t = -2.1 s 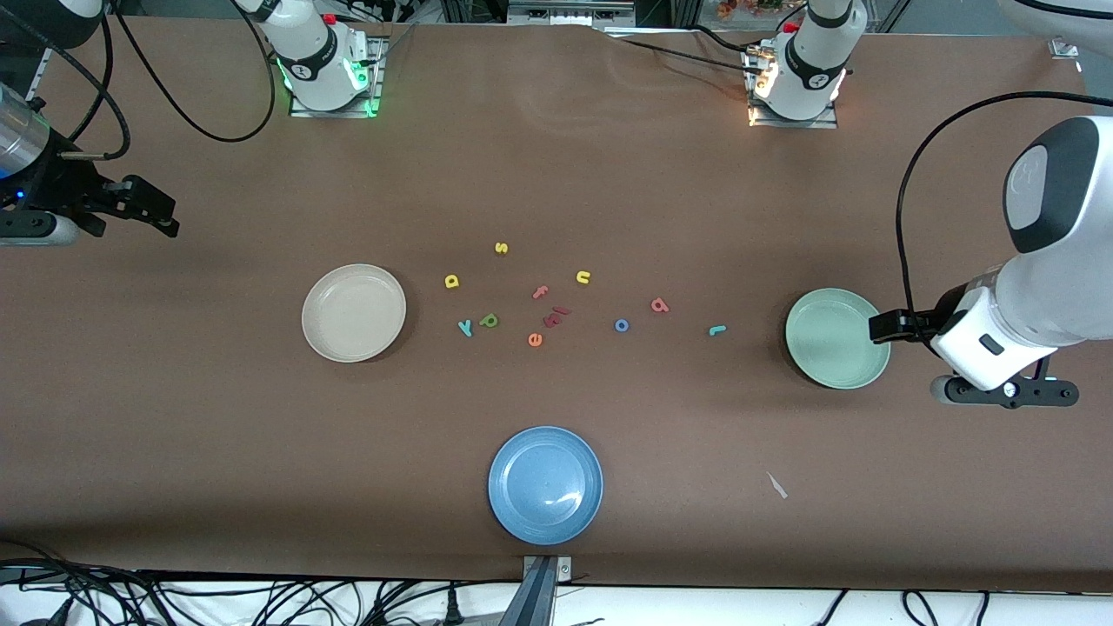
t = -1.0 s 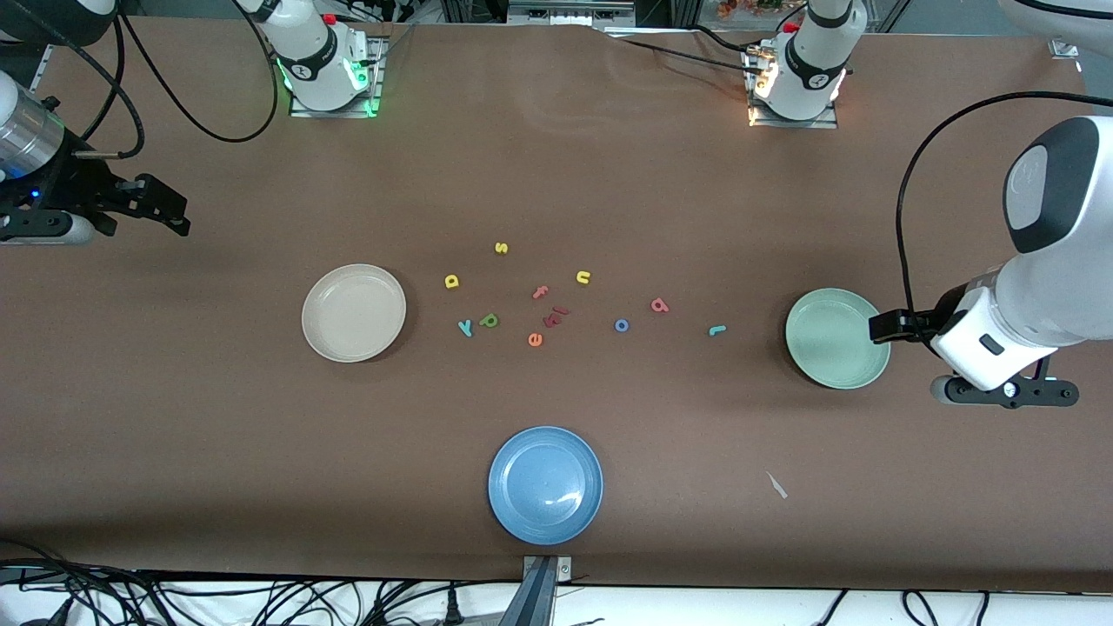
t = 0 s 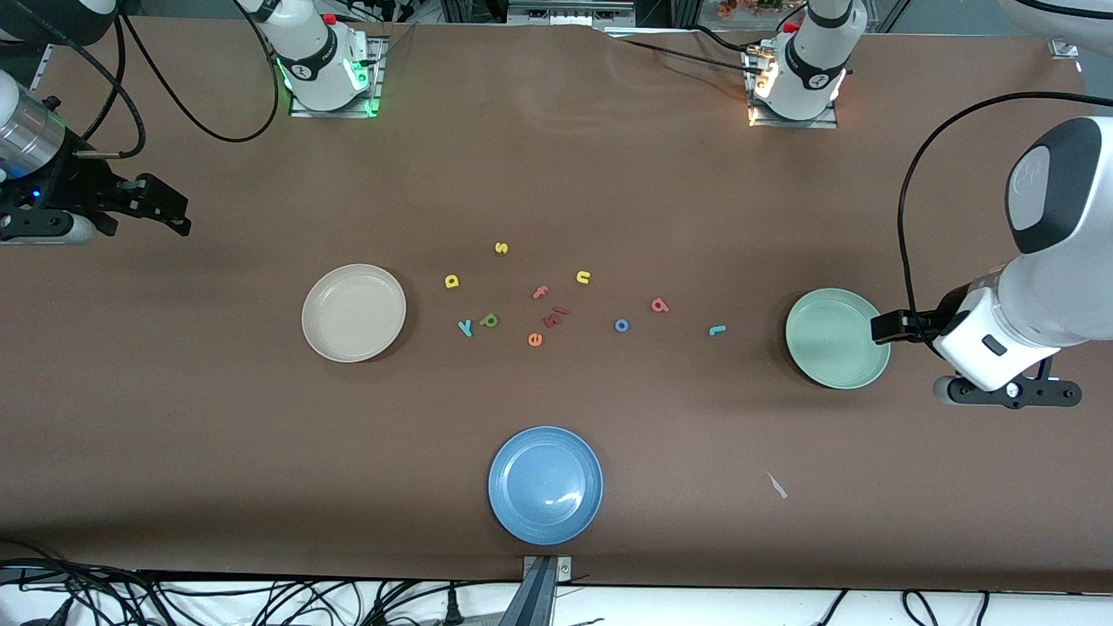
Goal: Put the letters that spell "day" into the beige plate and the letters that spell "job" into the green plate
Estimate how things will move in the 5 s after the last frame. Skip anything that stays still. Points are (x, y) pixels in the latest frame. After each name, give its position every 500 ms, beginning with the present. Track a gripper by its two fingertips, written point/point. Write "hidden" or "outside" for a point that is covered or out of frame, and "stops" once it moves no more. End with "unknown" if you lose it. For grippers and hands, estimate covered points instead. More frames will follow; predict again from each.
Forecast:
robot's left gripper: (879, 336)/(948, 337) (879, 336)/(948, 337) (879, 336)/(948, 337) (880, 337)/(948, 336) (880, 337)/(949, 336) (889, 339)/(957, 335) (879, 333)/(945, 333) (877, 332)/(943, 333) (874, 332)/(941, 333) (864, 329)/(929, 330) (788, 337)/(841, 340)
robot's right gripper: (119, 230)/(186, 230) (119, 230)/(186, 230) (119, 230)/(186, 230) (119, 230)/(186, 230) (119, 230)/(186, 230) (119, 230)/(186, 230) (119, 230)/(186, 230) (119, 230)/(186, 230) (140, 231)/(206, 229) (254, 244)/(314, 239) (367, 264)/(421, 256)

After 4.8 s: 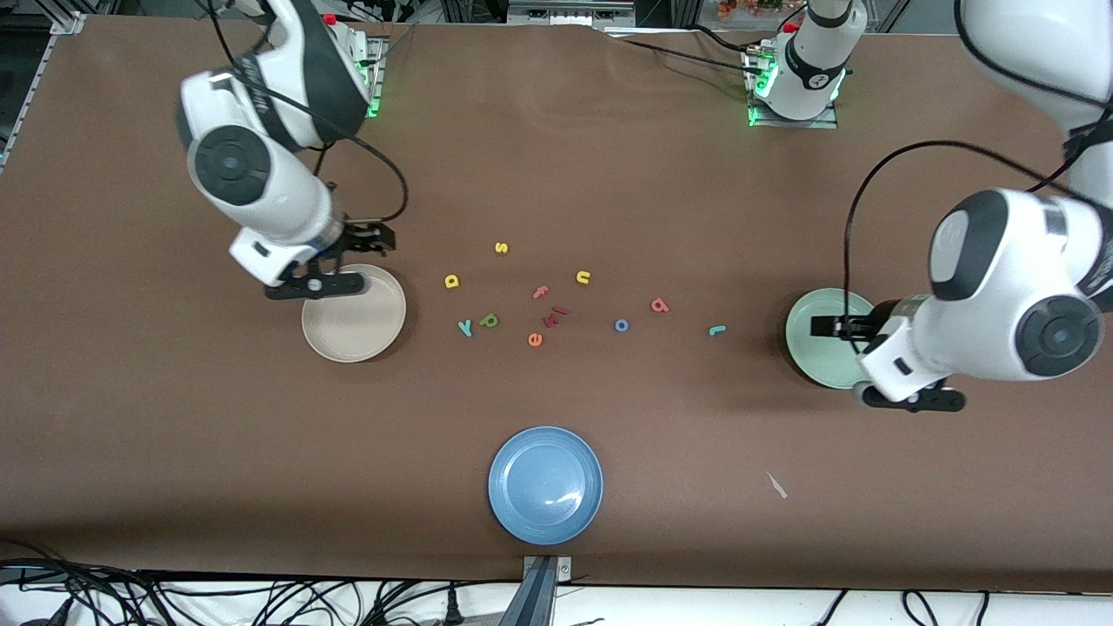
teal letter j: (717, 329) (717, 329) hidden hidden hidden hidden hidden hidden hidden hidden (857, 344)
robot's left gripper: (815, 327)/(873, 331) (754, 338)/(803, 341) (716, 337)/(759, 342) (706, 328)/(739, 333) (708, 329)/(733, 334) (710, 331)/(728, 335) (718, 332)/(723, 333) (746, 338)/(751, 339) (852, 352)/(858, 353) (844, 346)/(868, 349) (740, 340)/(786, 336)
robot's right gripper: (326, 257)/(382, 252) (410, 265)/(453, 256) (429, 287)/(464, 279) (435, 287)/(462, 280) (445, 285)/(457, 282) (396, 285)/(409, 283) (355, 284)/(368, 282) (337, 292)/(381, 286) (372, 308)/(421, 296) (352, 332)/(403, 321) (350, 337)/(402, 326)

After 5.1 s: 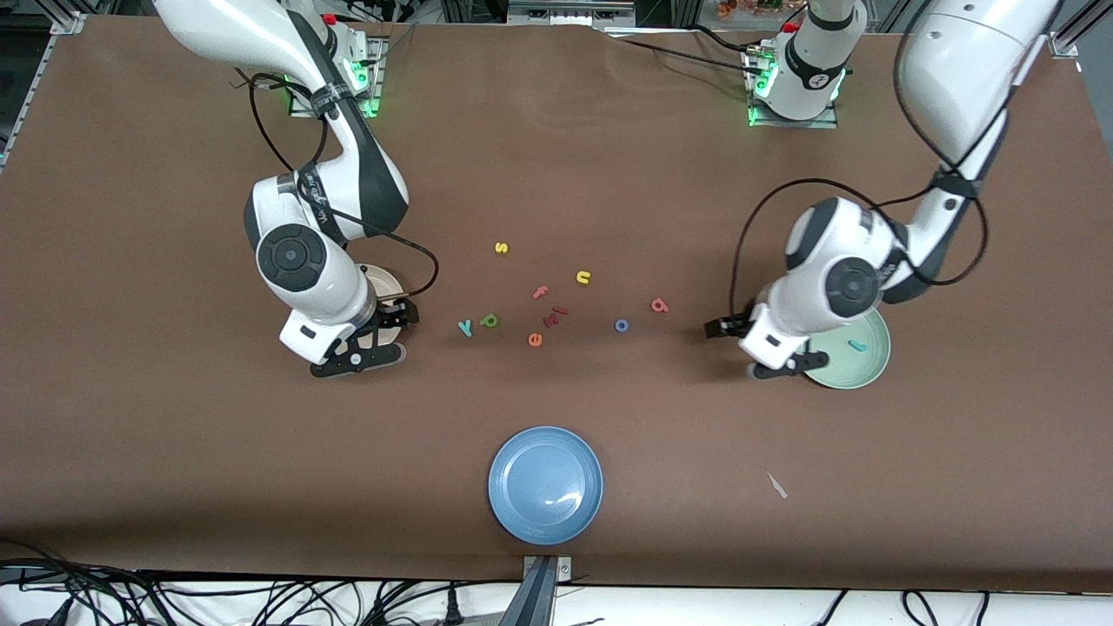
red letter b: (659, 306) (659, 306) (659, 306) (659, 306) (657, 307) (656, 308) (659, 308) (666, 308) (730, 311) (854, 316) hidden
robot's left gripper: (715, 333)/(760, 326) (666, 321)/(702, 294) (639, 322)/(667, 290) (649, 329)/(673, 302) (649, 322)/(664, 305) (653, 319)/(661, 310) (661, 317)/(663, 316) (672, 313)/(674, 312) (739, 319)/(741, 317) (867, 326)/(869, 325) (845, 345)/(869, 335)
robot's right gripper: (350, 337)/(402, 326) (353, 336)/(405, 326) (391, 333)/(437, 320) (434, 326)/(465, 316) (447, 334)/(476, 324) (450, 339)/(476, 331) (450, 339)/(472, 332) (457, 335)/(464, 333) (433, 335)/(440, 333) (370, 321)/(377, 320) (359, 323)/(394, 319)

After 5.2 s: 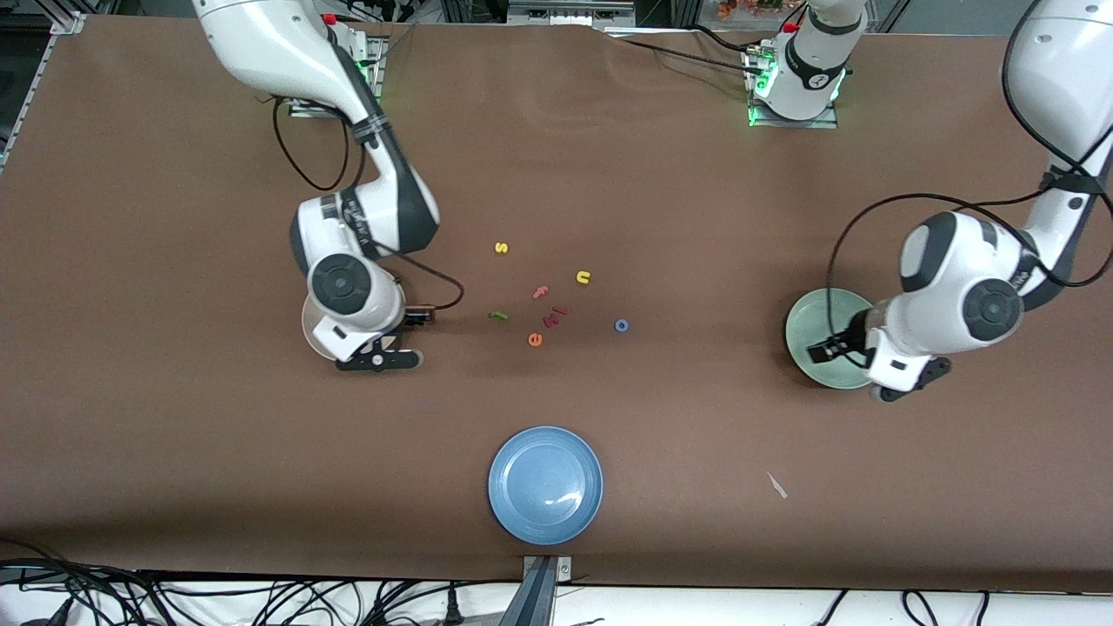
green letter a: (497, 315) (497, 315) (497, 315) (497, 315) hidden hidden hidden hidden hidden (346, 285) (346, 285)
blue letter o: (621, 325) (621, 325) (621, 325) hidden hidden hidden hidden hidden hidden (828, 341) (828, 341)
robot's left gripper: (811, 350)/(844, 333) (664, 328)/(700, 301) (626, 340)/(656, 309) (611, 339)/(639, 309) (613, 334)/(626, 321) (619, 336)/(627, 328) (723, 351)/(733, 342) (827, 343)/(838, 336) (830, 353)/(861, 336) (883, 362)/(940, 346) (890, 344)/(952, 333)
robot's right gripper: (375, 322)/(419, 321) (419, 306)/(454, 335) (475, 299)/(485, 339) (498, 300)/(500, 334) (500, 316)/(501, 320) (482, 323)/(483, 327) (396, 310)/(400, 314) (342, 294)/(356, 303) (298, 293)/(350, 310) (271, 301)/(332, 313) (188, 291)/(253, 295)

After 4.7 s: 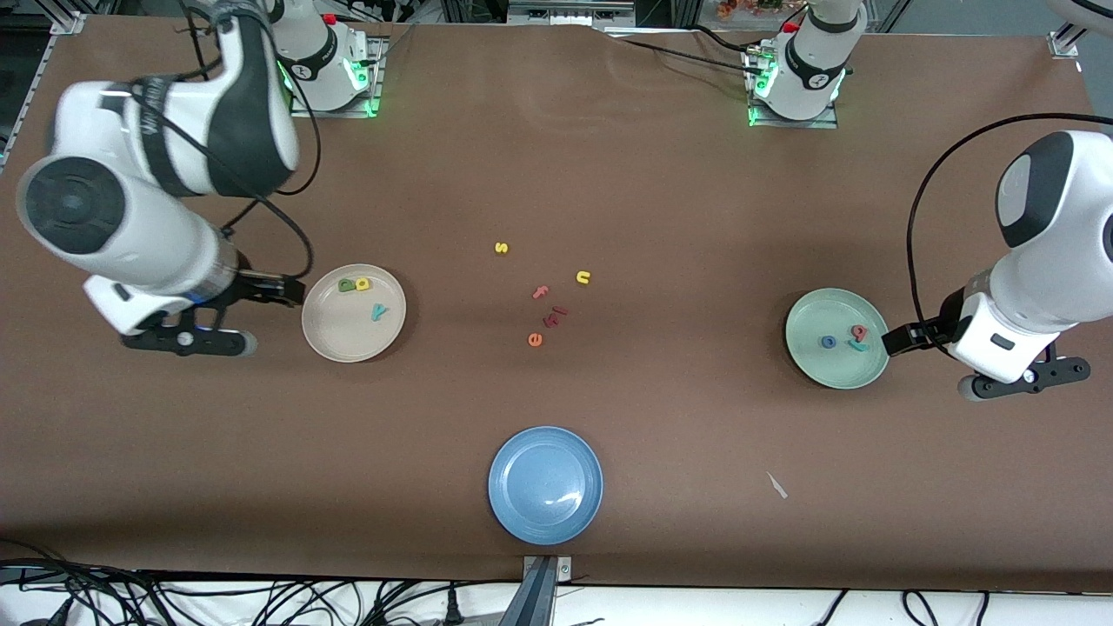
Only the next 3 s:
robot's right gripper: (226, 293)/(291, 300) (164, 278)/(230, 280) (139, 246)/(204, 249) (127, 220)/(192, 225) (134, 222)/(198, 227) (139, 226)/(203, 230) (143, 226)/(207, 229)

